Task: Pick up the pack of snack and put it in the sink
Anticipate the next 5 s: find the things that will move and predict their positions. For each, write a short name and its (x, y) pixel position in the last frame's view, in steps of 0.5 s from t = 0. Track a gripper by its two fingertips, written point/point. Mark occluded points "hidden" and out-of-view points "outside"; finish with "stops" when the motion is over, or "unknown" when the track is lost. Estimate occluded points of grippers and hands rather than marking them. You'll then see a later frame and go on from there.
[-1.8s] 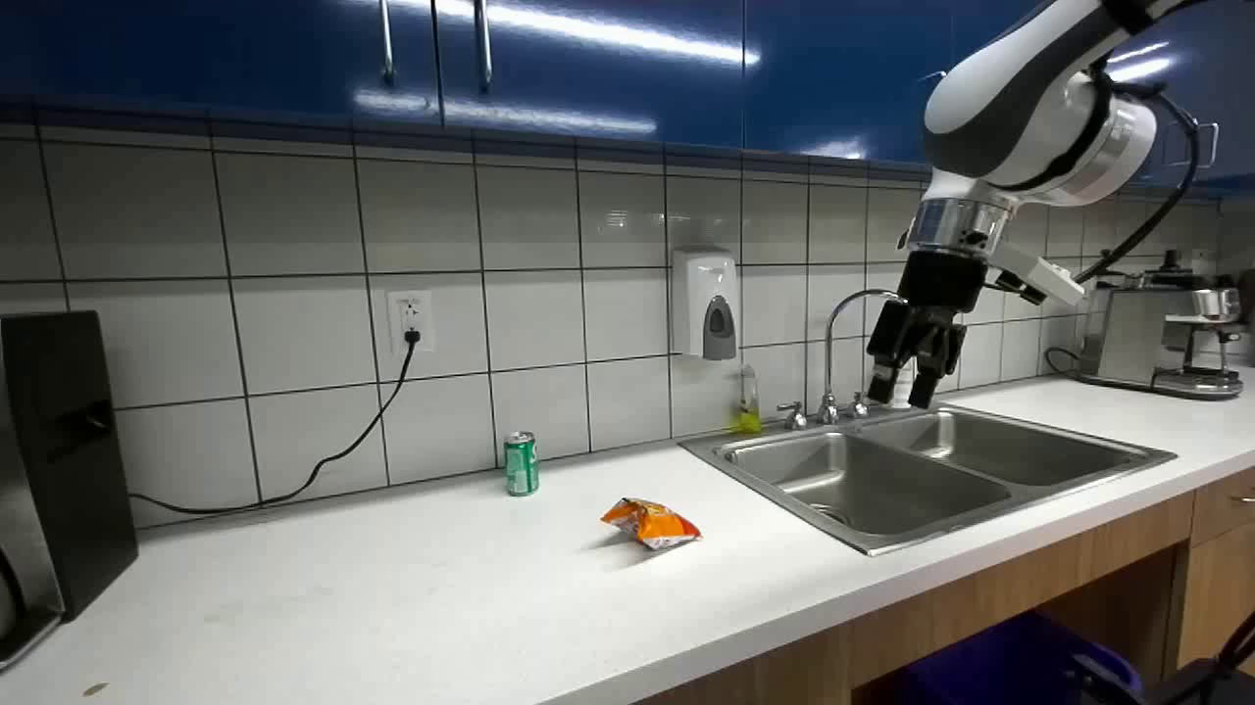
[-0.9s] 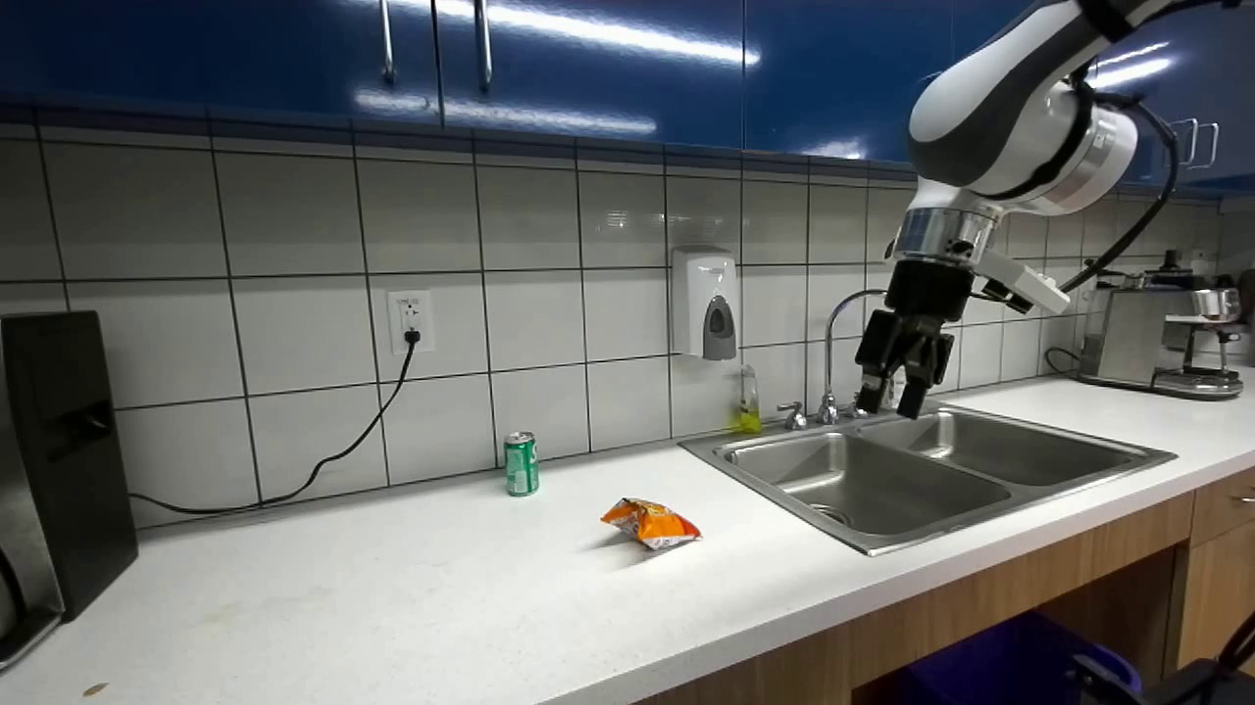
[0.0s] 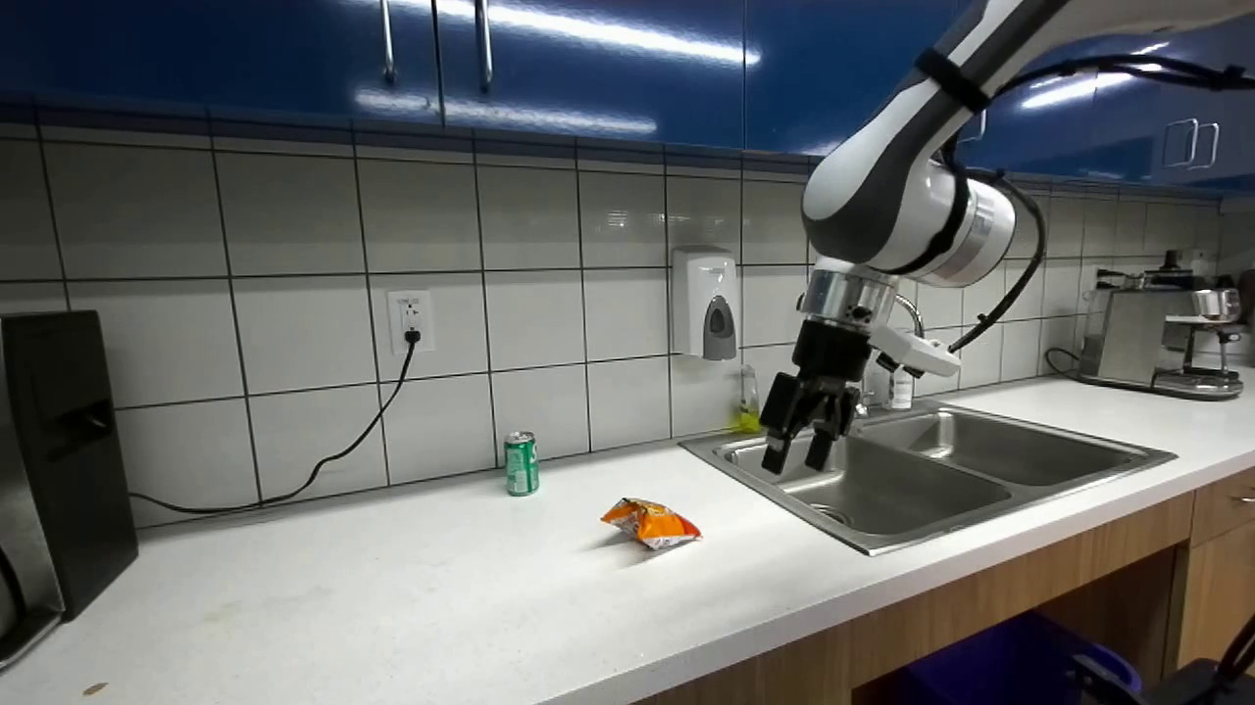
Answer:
orange snack bag: (653, 523) (653, 523) (653, 523) (653, 523) (653, 523) (653, 523) (653, 521) (654, 517) (657, 505) (671, 481) (705, 457)
gripper: (809, 467)/(773, 472) (750, 493)/(709, 502) (696, 504)/(655, 515) (678, 497)/(639, 508) (674, 501)/(636, 515) (665, 507)/(634, 518) (657, 514)/(648, 517) (655, 510)/(654, 510) (659, 498)/(658, 498) (669, 474)/(669, 475) (708, 450)/(707, 450)

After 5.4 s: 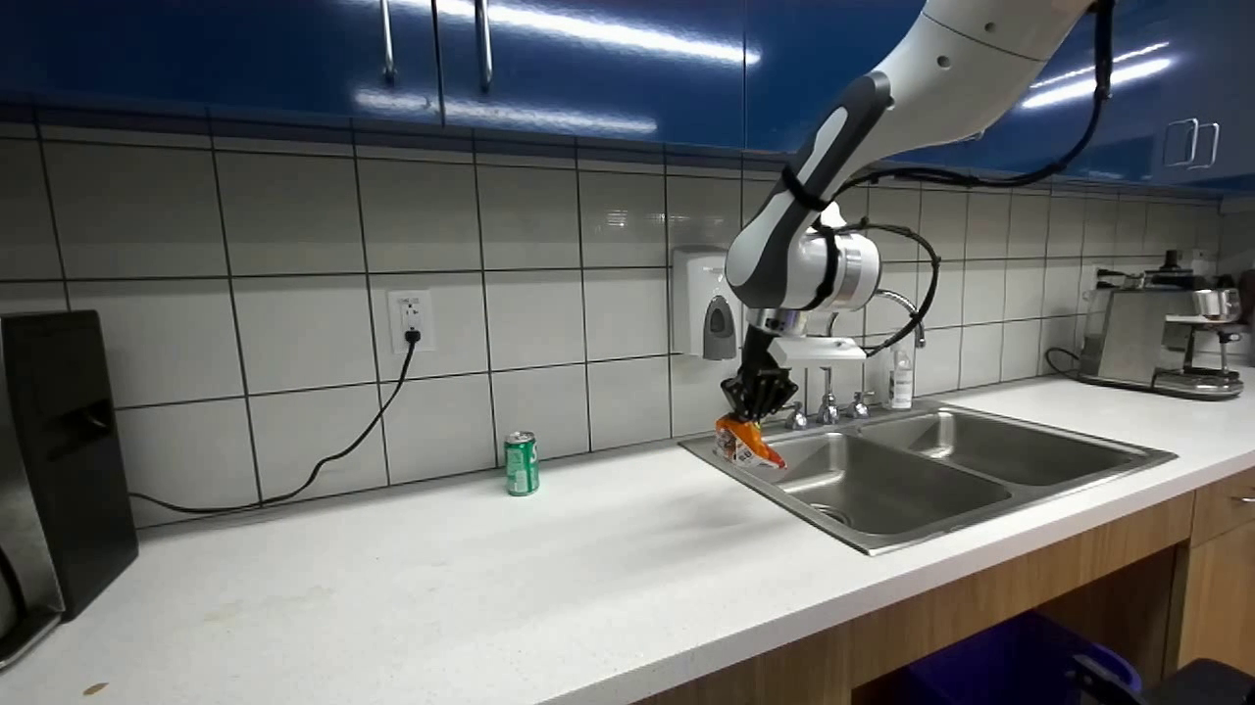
orange snack bag: (743, 443) (782, 438) (816, 435) (820, 433) (821, 438) (826, 451) (842, 468) (861, 487) (864, 508) (866, 527) (856, 528)
gripper: (747, 436)/(746, 436) (792, 425)/(791, 425) (819, 428)/(818, 428) (823, 426)/(822, 426) (823, 430)/(822, 430) (821, 445)/(821, 445) (845, 457)/(844, 457) (863, 480)/(862, 480) (872, 512)/(871, 513) (876, 528)/(875, 528) (882, 530)/(871, 531)

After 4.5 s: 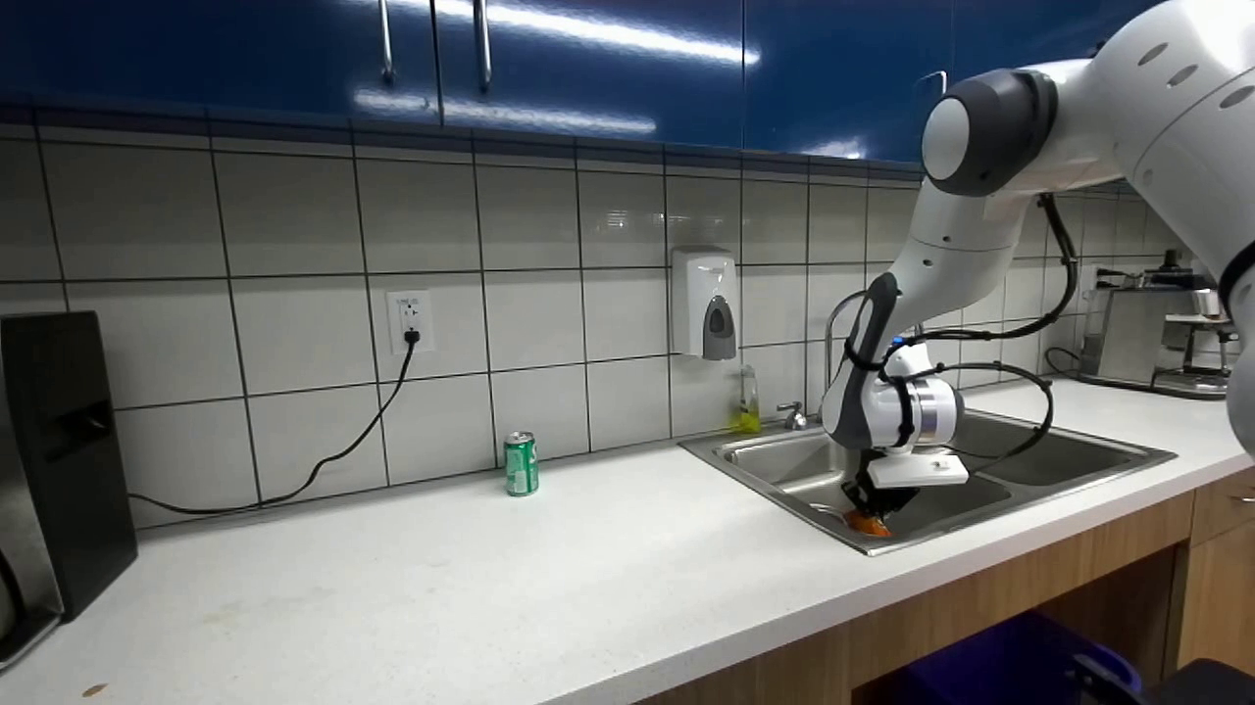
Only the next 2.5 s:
gripper: (876, 528)/(875, 528) (881, 530)/(872, 531) (883, 506)/(848, 511) (874, 479)/(831, 486) (874, 464)/(830, 472) (892, 454)/(847, 462)

